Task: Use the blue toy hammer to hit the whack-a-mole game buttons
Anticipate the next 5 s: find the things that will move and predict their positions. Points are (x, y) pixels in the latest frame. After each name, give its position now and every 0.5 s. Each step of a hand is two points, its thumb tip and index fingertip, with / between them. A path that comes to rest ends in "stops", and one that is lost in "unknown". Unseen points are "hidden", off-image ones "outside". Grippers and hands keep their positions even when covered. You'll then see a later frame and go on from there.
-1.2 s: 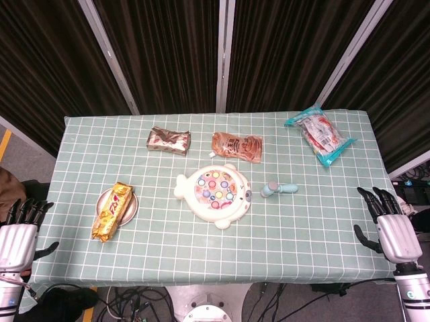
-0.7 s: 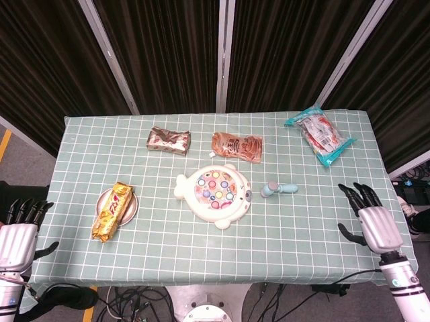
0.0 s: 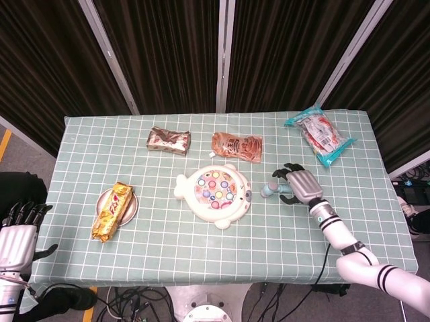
blue toy hammer: (278, 189) (278, 189) (278, 189) (278, 189) (278, 188) (270, 185) (257, 183) (236, 188) (231, 187) (233, 182) (268, 180)
left robot hand: (57, 246)/(52, 206) (55, 246)/(50, 207) (54, 246)/(48, 207) (54, 246)/(48, 207) (53, 246)/(47, 207) (53, 247)/(47, 207) (52, 248)/(46, 208) stops
right robot hand: (280, 195)/(273, 176) (275, 195)/(271, 180) (276, 193)/(273, 180) (276, 192)/(273, 180) (275, 191)/(273, 179) (268, 189)/(265, 176) (256, 186)/(251, 174) (237, 193)/(230, 180) (232, 191)/(224, 178) (234, 187)/(226, 174) (267, 184)/(264, 172)

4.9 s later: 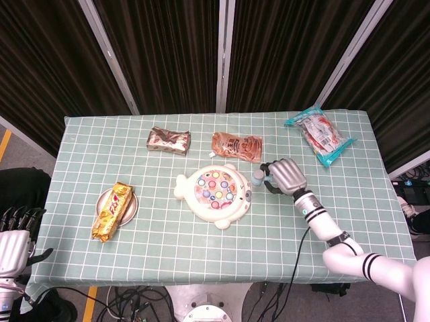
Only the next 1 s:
blue toy hammer: (267, 178) (273, 188) (275, 190)
right robot hand: (265, 182)/(262, 170) (271, 191)/(269, 180) (272, 195)/(264, 182)

